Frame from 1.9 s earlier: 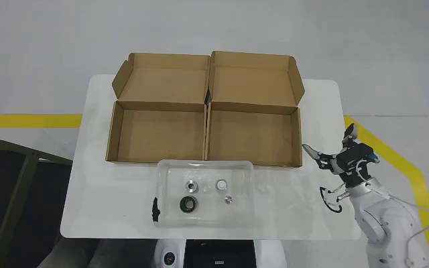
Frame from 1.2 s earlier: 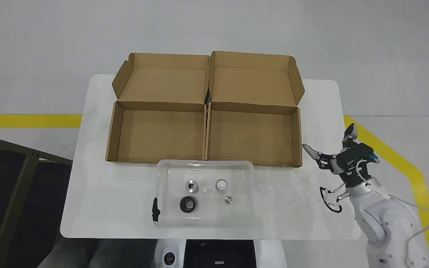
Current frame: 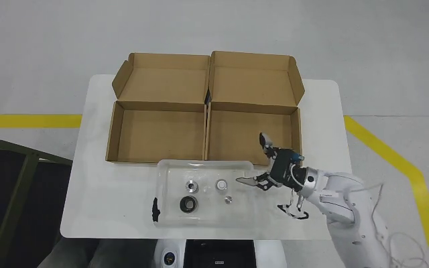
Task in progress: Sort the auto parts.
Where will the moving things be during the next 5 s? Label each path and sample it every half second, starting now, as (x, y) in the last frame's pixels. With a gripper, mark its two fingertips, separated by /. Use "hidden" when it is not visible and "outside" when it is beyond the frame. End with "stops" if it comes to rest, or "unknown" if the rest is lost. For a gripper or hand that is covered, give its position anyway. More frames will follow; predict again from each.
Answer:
white plastic bottle: (222, 186) (222, 186) (222, 186) (222, 186) hidden hidden hidden (221, 135) (221, 134) (222, 131) (222, 126)
robot's right gripper: (237, 182)/(256, 137) (217, 205)/(226, 155) (212, 219)/(215, 170) (216, 214)/(220, 167) (215, 197)/(218, 175) (211, 189)/(213, 175) (201, 176)/(204, 160) (208, 148)/(213, 131) (214, 141)/(221, 124) (214, 137)/(220, 121) (213, 130)/(219, 118)

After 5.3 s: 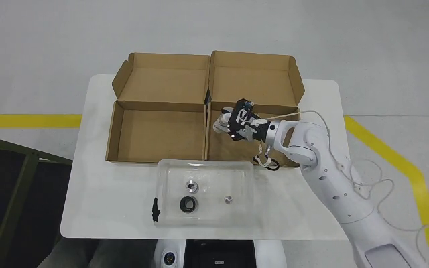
robot's right gripper: (216, 126)/(222, 114) (215, 125)/(220, 115) (210, 132)/(224, 105) (213, 145)/(228, 103) (214, 186)/(222, 136) (217, 205)/(221, 155) (221, 213)/(222, 164) (226, 217)/(225, 170) (228, 218)/(224, 172) (227, 215)/(223, 180) (227, 209)/(224, 187)

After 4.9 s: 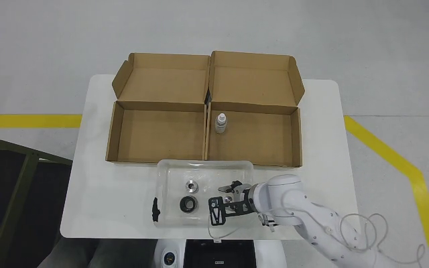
small silver-capped vial: (228, 200) (226, 199) (222, 198) (212, 186) (211, 168) (219, 150) (228, 141) (233, 139) hidden hidden hidden
robot's right gripper: (227, 208)/(223, 186) (228, 208)/(224, 189) (222, 200)/(221, 195) (208, 191)/(208, 185) (207, 172)/(208, 166) (219, 150)/(221, 143) (224, 142)/(225, 136) (234, 138)/(235, 133) (236, 131)/(237, 127) (235, 132)/(236, 124) (235, 133)/(238, 113)

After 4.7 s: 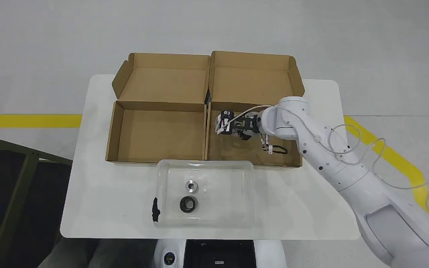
robot's right gripper: (233, 136)/(235, 119) (236, 133)/(240, 109) (223, 152)/(229, 117) (199, 188)/(200, 148) (189, 203)/(187, 171) (196, 197)/(195, 173) (197, 197)/(196, 173) (192, 197)/(189, 175) (190, 196)/(188, 176) (189, 193)/(187, 180) (181, 188)/(180, 174)

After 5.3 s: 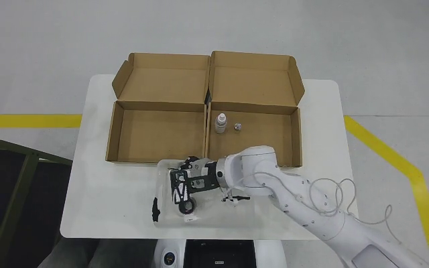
silver metal bushing: hidden (174, 156) (176, 136) (179, 122) (178, 115) (178, 116) hidden hidden hidden hidden (188, 120)
robot's right gripper: (174, 183)/(173, 168) (170, 164)/(170, 148) (171, 145)/(172, 127) (172, 131)/(175, 113) (172, 123)/(175, 107) (173, 126)/(176, 113) (177, 128)/(178, 115) (181, 126)/(183, 115) (185, 128)/(186, 115) (180, 123)/(181, 109) (164, 137)/(165, 121)

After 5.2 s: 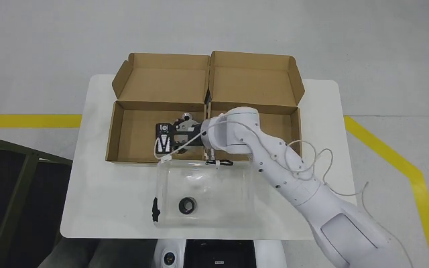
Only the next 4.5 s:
black ring: (188, 206) (188, 206) (188, 206) (188, 206) (188, 206) (188, 206) (188, 206) (188, 206) (187, 194) (186, 180)
robot's right gripper: (162, 146)/(162, 129) (175, 177)/(175, 159) (182, 207)/(179, 189) (193, 212)/(189, 193) (199, 212)/(195, 191) (193, 215)/(188, 192) (189, 218)/(183, 193) (185, 215)/(180, 197) (182, 207)/(179, 188) (183, 191)/(181, 170)

